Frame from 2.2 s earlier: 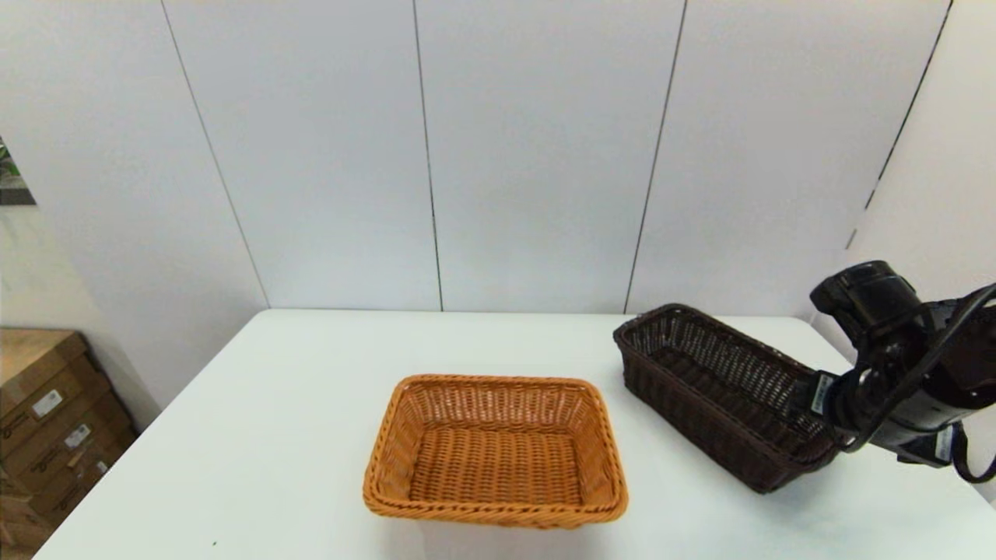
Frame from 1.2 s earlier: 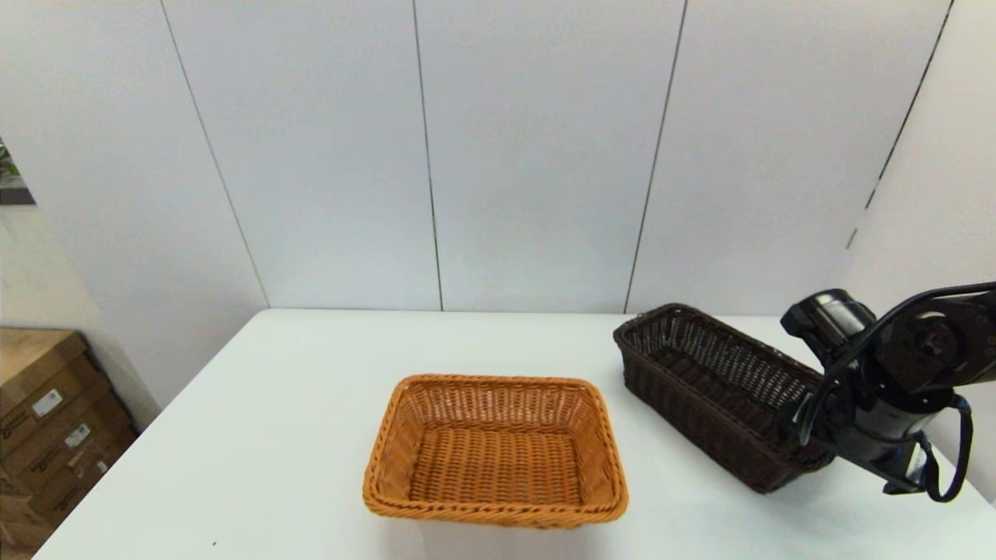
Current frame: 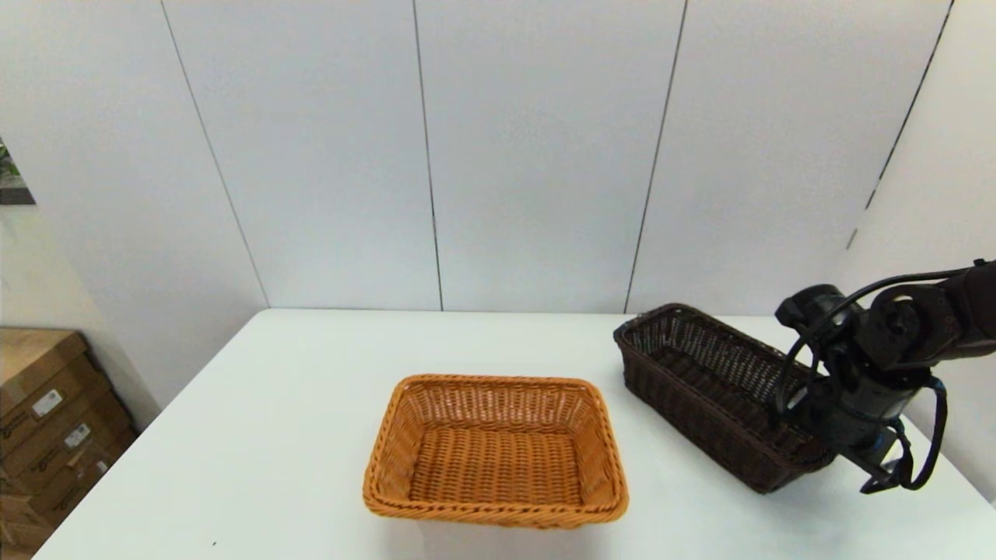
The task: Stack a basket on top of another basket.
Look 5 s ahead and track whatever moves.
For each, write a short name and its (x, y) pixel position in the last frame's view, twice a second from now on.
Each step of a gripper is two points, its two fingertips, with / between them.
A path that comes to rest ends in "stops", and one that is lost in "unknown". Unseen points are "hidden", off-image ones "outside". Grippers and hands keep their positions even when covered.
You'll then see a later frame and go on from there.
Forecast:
dark brown wicker basket: (725, 395) (725, 395) (725, 395) (725, 395) (722, 393) (717, 384) (716, 371) (715, 359) (712, 343) (704, 316) (655, 334)
robot's right gripper: (773, 425)/(855, 481) (778, 426)/(859, 483) (792, 437)/(842, 473) (812, 452)/(821, 459) (811, 451)/(820, 458) (795, 427)/(803, 435) (788, 397)/(794, 405) (786, 381)/(791, 389) (790, 368)/(796, 376) (798, 335)/(803, 343) (771, 350)/(777, 359)

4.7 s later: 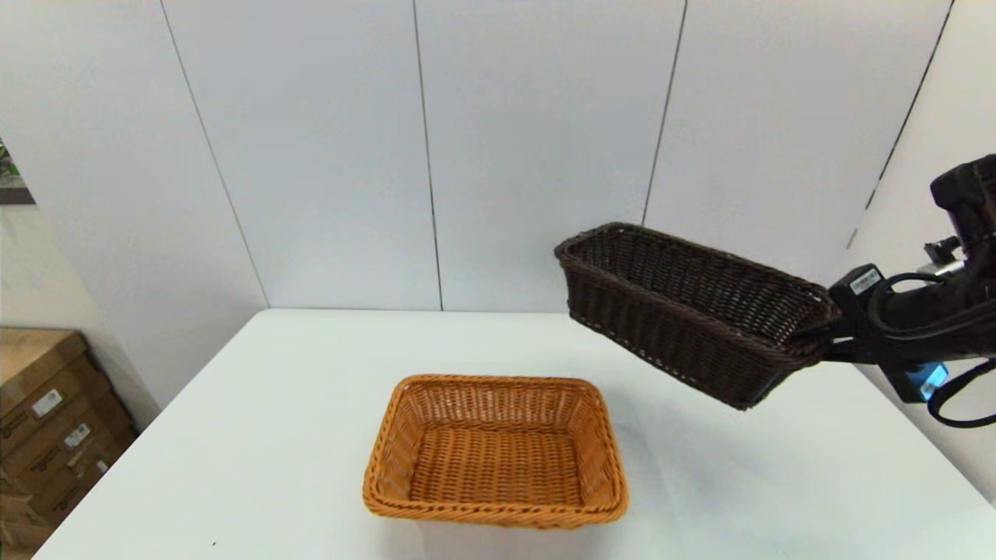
dark brown wicker basket: (696, 313) (620, 354) (541, 411) (481, 450) (465, 443) (467, 423) (470, 417) (476, 409) (482, 405) (482, 407) (476, 396)
robot's right gripper: (793, 335)/(799, 344) (750, 367)/(757, 376) (696, 416)/(704, 424) (649, 420)/(657, 428) (620, 414)/(628, 421) (610, 398)/(617, 405) (597, 391)/(604, 398) (593, 385)/(600, 391) (598, 384)/(605, 391) (598, 388)/(605, 394) (591, 381)/(598, 388)

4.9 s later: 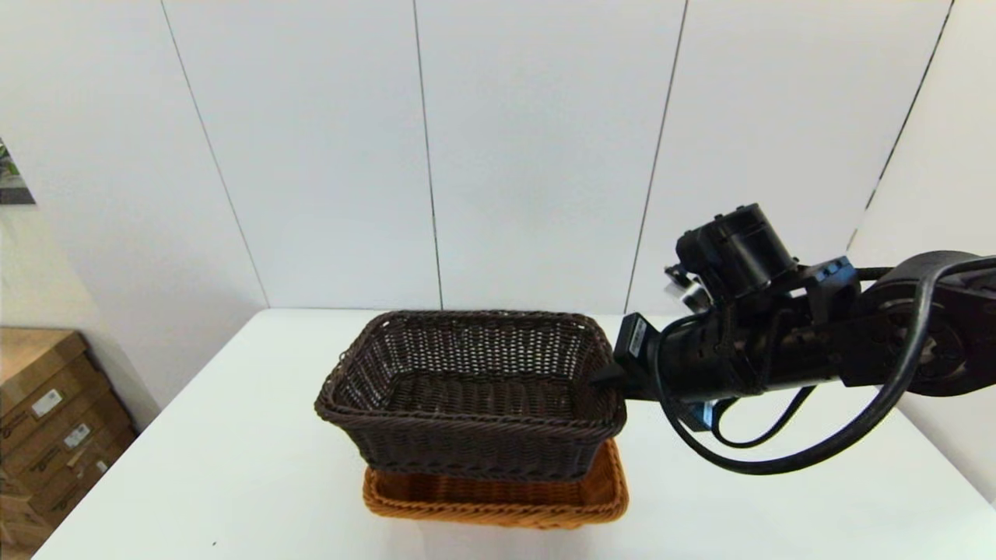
dark brown wicker basket: (476, 395) (478, 404) (475, 402) (474, 400) (476, 402) (477, 404) (478, 406) (477, 409) (477, 412) (477, 416) (479, 422)
robot's right gripper: (591, 380)/(598, 386) (590, 384)/(597, 390) (586, 378)/(593, 384) (588, 380)/(594, 386) (591, 382)/(597, 388) (589, 382)/(595, 388) (586, 388)/(593, 394) (587, 391)/(593, 397) (584, 392)/(591, 398) (587, 402)/(594, 408) (589, 408)/(596, 414)

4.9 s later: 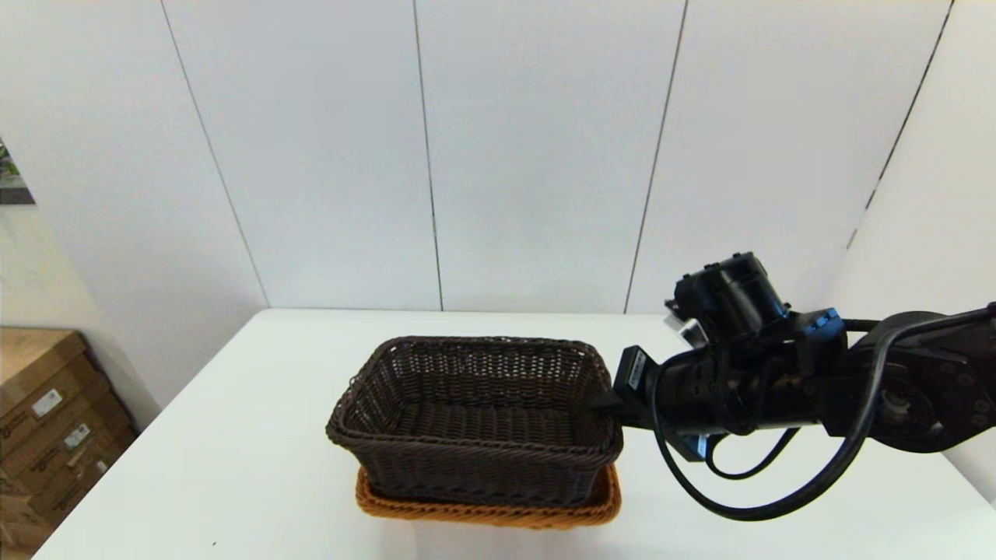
robot's right gripper: (589, 408)/(596, 414) (588, 409)/(595, 415) (582, 400)/(588, 406) (579, 410)/(586, 416) (579, 414)/(586, 420) (574, 408)/(585, 418) (559, 397)/(598, 432) (555, 387)/(604, 432) (562, 370)/(617, 409) (595, 344)/(659, 365) (668, 335)/(742, 317)

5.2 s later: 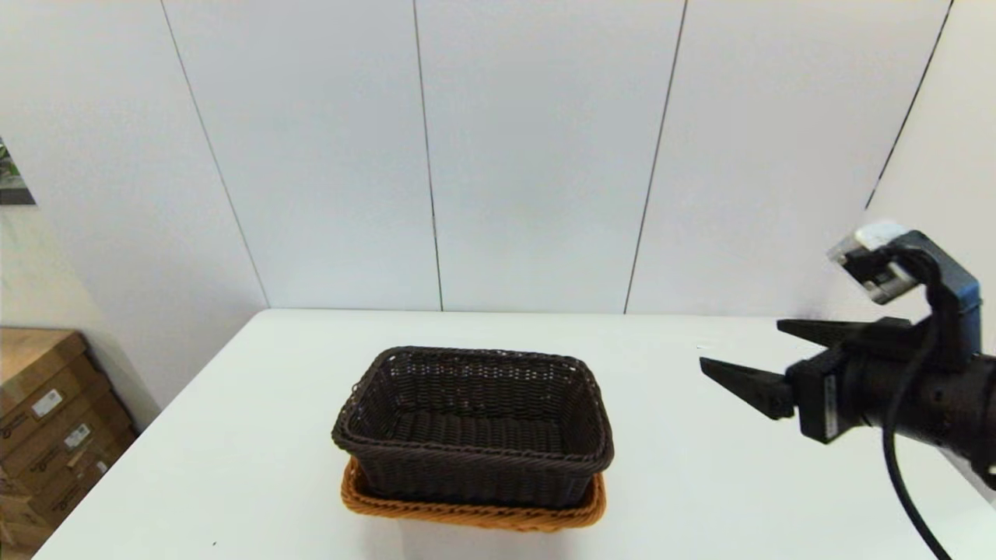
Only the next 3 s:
robot's right gripper: (710, 365)/(783, 328) (867, 423)/(957, 382) outside outside outside outside outside

